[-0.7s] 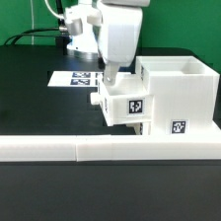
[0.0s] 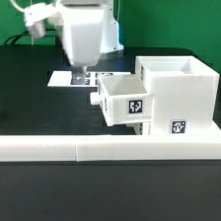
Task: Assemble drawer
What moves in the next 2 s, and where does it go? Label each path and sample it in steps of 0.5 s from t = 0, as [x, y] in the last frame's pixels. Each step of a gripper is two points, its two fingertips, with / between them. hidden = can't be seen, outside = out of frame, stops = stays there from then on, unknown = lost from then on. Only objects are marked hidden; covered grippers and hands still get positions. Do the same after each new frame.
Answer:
white drawer with knob: [125, 99] [125, 99] [130, 99] [153, 98] [165, 97]
gripper: [74, 82]/[67, 68] [68, 94]/[62, 77] [85, 100]/[81, 81] [113, 103]/[109, 84] [124, 105]/[123, 85]

